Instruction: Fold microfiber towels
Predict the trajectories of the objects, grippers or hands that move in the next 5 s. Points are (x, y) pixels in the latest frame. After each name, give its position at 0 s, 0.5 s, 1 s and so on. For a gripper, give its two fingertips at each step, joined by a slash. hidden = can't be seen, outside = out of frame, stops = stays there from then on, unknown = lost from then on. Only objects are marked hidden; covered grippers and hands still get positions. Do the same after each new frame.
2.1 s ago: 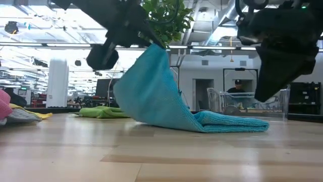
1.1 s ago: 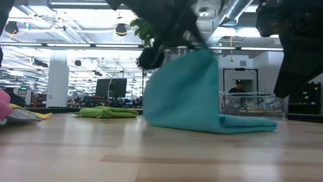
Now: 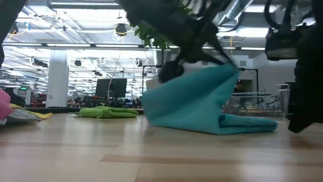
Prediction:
blue microfiber towel: (202, 107) (215, 114) (216, 117) (220, 115) (222, 115) (221, 114) (221, 113) (222, 112) (221, 113) stops
robot's left gripper: (237, 68)/(237, 68) (245, 81)/(245, 81) (250, 92)/(250, 92) (252, 89)/(252, 89) (255, 85)/(255, 85) (257, 85)/(257, 85) (254, 85)/(254, 85) (263, 85)/(263, 85) (263, 90)/(263, 90) (262, 93)/(269, 85) (256, 82)/(269, 60)
robot's right gripper: (292, 131)/(293, 131) (292, 135)/(292, 134) (296, 105)/(296, 107) (279, 113)/(279, 113) (267, 110)/(268, 110) (262, 118)/(263, 118) (266, 126)/(266, 126) (255, 125)/(255, 125) (258, 129)/(258, 129) (258, 129)/(259, 129) (260, 126)/(261, 126)

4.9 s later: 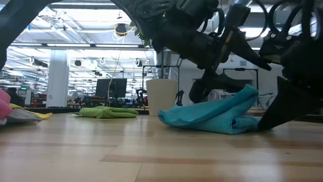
robot's left gripper: (258, 89)/(272, 67) (256, 75)/(269, 53) (251, 85)/(269, 62) (244, 91)/(267, 65) (200, 75)/(210, 49) (192, 77)/(178, 62) (211, 90)/(203, 90) (205, 114)/(199, 122) (194, 122)/(193, 127) (215, 81)/(215, 81) (212, 85)/(212, 85)
robot's right gripper: (260, 128)/(260, 128) (255, 113)/(256, 114) (261, 112)/(261, 112) (267, 111)/(267, 112) (268, 109)/(269, 110) (270, 110)/(270, 111) (274, 110)/(274, 111) (278, 110)/(278, 111) (278, 110)/(278, 111) (278, 110)/(278, 111) (265, 107)/(265, 108)

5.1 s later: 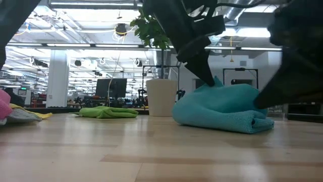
blue microfiber towel: (222, 110) (230, 108) (231, 110) (232, 111) (233, 113) (235, 114) (236, 116) (236, 117) stops
robot's left gripper: (212, 85)/(212, 85) (224, 85)/(224, 85) (225, 98)/(225, 98) (227, 97)/(227, 97) (228, 96)/(228, 96) (228, 96)/(228, 96) (233, 92)/(237, 93) (219, 87)/(230, 84) (231, 93)/(236, 92) (222, 114)/(224, 114) (225, 76)/(227, 75)
robot's right gripper: (254, 105)/(255, 106) (250, 71)/(251, 73) (270, 80)/(275, 85) (285, 94)/(282, 100) (276, 111)/(272, 111) (282, 111)/(281, 112) (286, 115)/(284, 115) (287, 112)/(286, 112) (269, 79)/(268, 83) (272, 126)/(273, 126) (268, 92)/(271, 97)

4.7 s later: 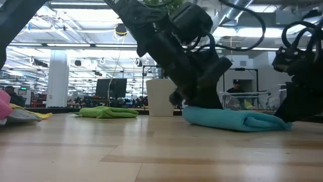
blue microfiber towel: (235, 119) (235, 118) (235, 118) (235, 118) (231, 118) (219, 116) (176, 111) (159, 112) (157, 113) (161, 114) (163, 115)
robot's left gripper: (221, 117)/(223, 117) (218, 53)/(222, 47) (190, 91)/(203, 79) (196, 113)/(211, 102) (197, 131)/(209, 125) (194, 125)/(194, 125) (153, 108)/(154, 108) (141, 104)/(151, 104) (136, 68)/(149, 65) (147, 97)/(153, 94) (133, 117)/(135, 116)
robot's right gripper: (271, 125)/(274, 125) (274, 85)/(277, 93) (277, 100)/(288, 108) (270, 121)/(285, 128) (266, 123)/(279, 128) (260, 87)/(269, 93) (246, 93)/(256, 101) (212, 82)/(223, 92) (178, 91)/(186, 99) (181, 115)/(188, 119) (184, 113)/(191, 117)

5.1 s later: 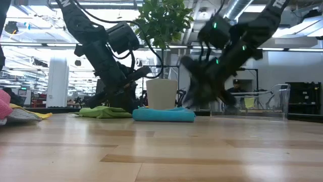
green microfiber towel: (107, 112) (107, 112) (107, 112) (107, 112) (107, 112) (107, 112) (108, 112) (109, 112) (120, 95) (138, 69) (169, 71)
robot's left gripper: (136, 115)/(137, 114) (148, 85)/(149, 84) (146, 116)/(147, 115) (134, 71)/(143, 57) (108, 82)/(119, 75) (86, 108)/(98, 109) (84, 120)/(97, 120) (100, 120)/(101, 120) (110, 83)/(110, 83) (132, 52)/(132, 52) (165, 62)/(165, 62)
robot's right gripper: (183, 104)/(188, 108) (181, 98)/(186, 102) (180, 102)/(186, 106) (179, 66)/(186, 75) (177, 37)/(183, 47) (179, 40)/(185, 50) (179, 40)/(184, 49) (179, 41)/(184, 49) (185, 33)/(189, 41) outside/(219, 3) outside

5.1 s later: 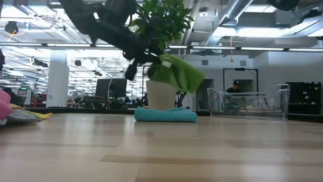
blue microfiber towel: (166, 115) (166, 115) (165, 115) (163, 115) (160, 115) (158, 116) (156, 116) (156, 116) (156, 116) (154, 116) (151, 115)
green microfiber towel: (176, 73) (188, 74) (186, 87) (168, 106) (164, 107) (162, 109) (160, 108) (160, 107) (160, 107) (157, 107) (154, 107)
robot's left gripper: (170, 63)/(170, 63) (178, 78)/(178, 78) (174, 88)/(174, 88) (151, 108)/(153, 107) (148, 110)/(151, 109) (146, 110)/(149, 108) (141, 111)/(149, 108) (123, 103)/(140, 94) (146, 60)/(156, 46) (152, 105)/(152, 105) (140, 114)/(140, 114)
robot's right gripper: outside outside outside (215, 18)/(219, 27) (177, 81)/(183, 84) (177, 118)/(182, 120) (174, 117)/(179, 118) (174, 116)/(179, 117) (169, 64)/(173, 69) (170, 78)/(174, 83) (165, 84)/(169, 89)

